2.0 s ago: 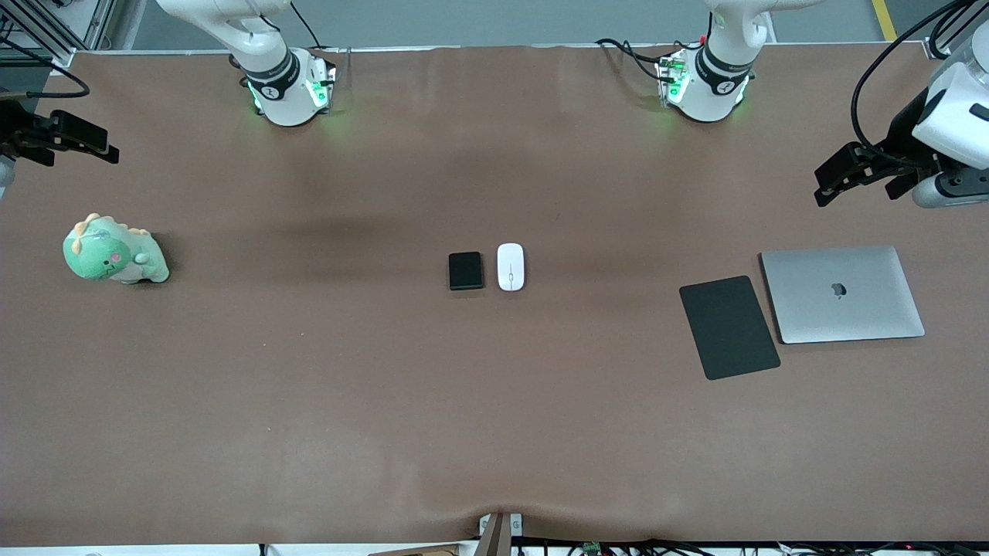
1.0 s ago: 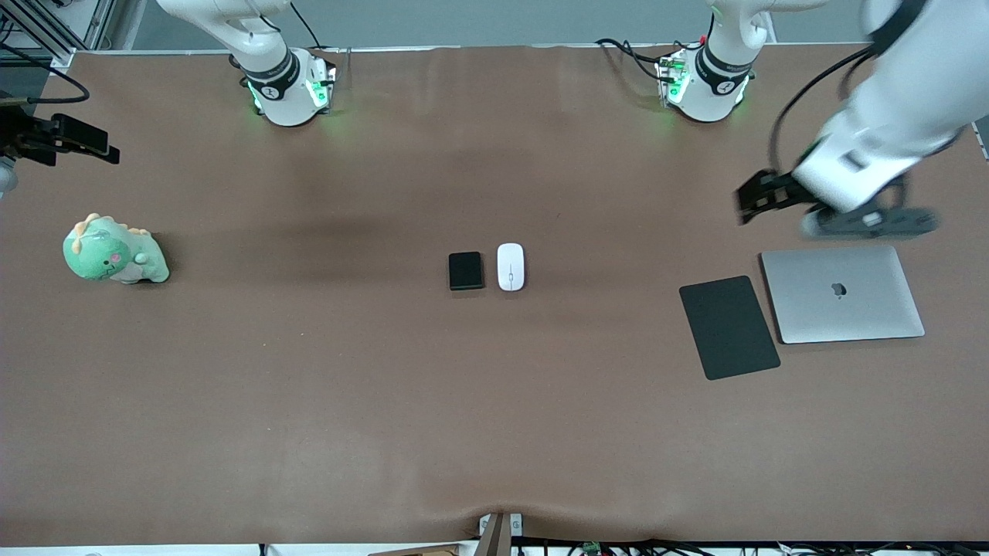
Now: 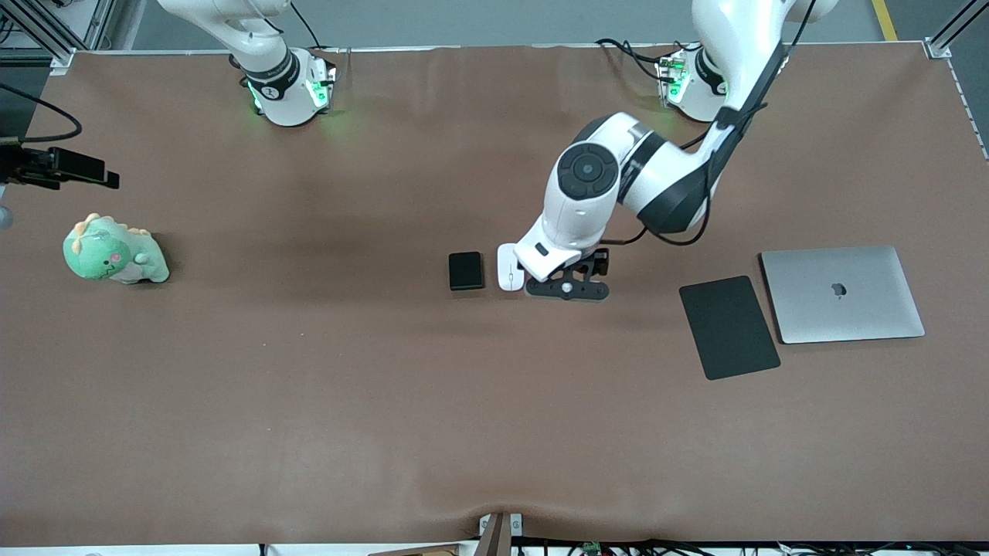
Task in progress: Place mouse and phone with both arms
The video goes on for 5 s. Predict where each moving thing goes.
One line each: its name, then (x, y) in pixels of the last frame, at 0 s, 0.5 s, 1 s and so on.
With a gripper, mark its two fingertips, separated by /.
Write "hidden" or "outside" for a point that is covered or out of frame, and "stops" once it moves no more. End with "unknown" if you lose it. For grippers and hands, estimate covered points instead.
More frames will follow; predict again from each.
white computer mouse: (510, 266) (510, 266) hidden hidden (512, 269) (552, 297) (659, 315) (710, 319) (746, 320) (746, 317) (738, 320)
robot's left gripper: (535, 273)/(583, 276) (511, 274)/(554, 276) (497, 272)/(537, 272) (495, 269)/(530, 270) (497, 266)/(523, 266) (535, 291)/(562, 290) (639, 310)/(670, 309) (733, 314)/(766, 312) (742, 316)/(772, 312) (731, 314)/(759, 311) (719, 319)/(744, 317)
robot's right gripper: (63, 183)/(117, 182) (90, 192)/(143, 189) (140, 212)/(191, 210) (186, 223)/(235, 218) (225, 234)/(273, 229) (285, 236)/(332, 231) (349, 239)/(394, 235) (380, 246)/(423, 243) (419, 252)/(459, 250) (441, 261)/(478, 257) (443, 275)/(480, 272)

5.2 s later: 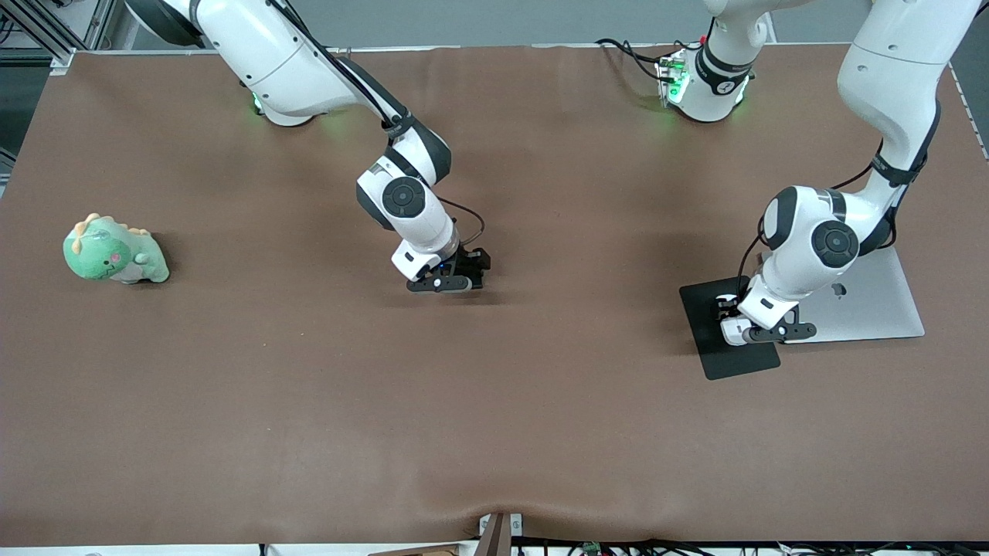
small black phone: (465, 270) (465, 270) (453, 272) (417, 276) (382, 280) (338, 278) (290, 274) (248, 270) (242, 269) (236, 268) (233, 267)
robot's left gripper: (719, 320)/(744, 318) (721, 321)/(746, 320) (721, 331)/(759, 328) (787, 338)/(838, 333) (826, 305)/(885, 297) (822, 258)/(889, 252) (808, 200)/(872, 195) (806, 196)/(871, 191) (818, 196)/(882, 191) stops
robot's right gripper: (443, 274)/(481, 272) (447, 271)/(483, 268) (444, 271)/(475, 269) (406, 275)/(438, 277) (368, 275)/(401, 278) (328, 266)/(360, 269) (277, 265)/(310, 266) (229, 266)/(261, 266) (217, 266)/(249, 266) (215, 265)/(246, 266) (192, 257)/(232, 258)

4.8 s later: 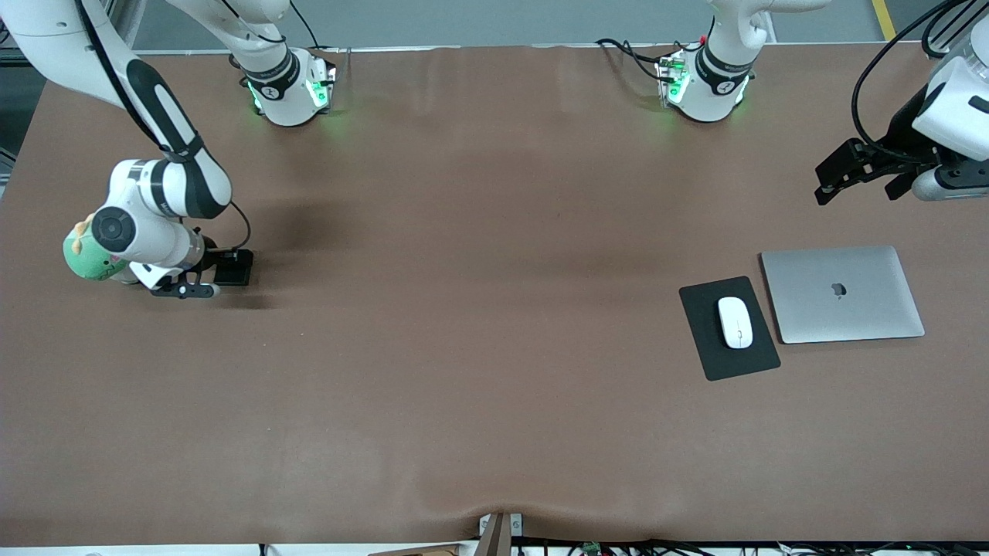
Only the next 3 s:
robot's left gripper: (821, 200)/(886, 195) (821, 202)/(886, 197) (825, 210)/(890, 204) (822, 219)/(887, 214) (807, 213)/(871, 209) stops
robot's right gripper: (207, 261)/(245, 261) (167, 252)/(210, 254) (124, 257)/(171, 251) (91, 259)/(144, 249) (70, 230)/(127, 222) (47, 176)/(114, 173) (66, 154)/(131, 159)

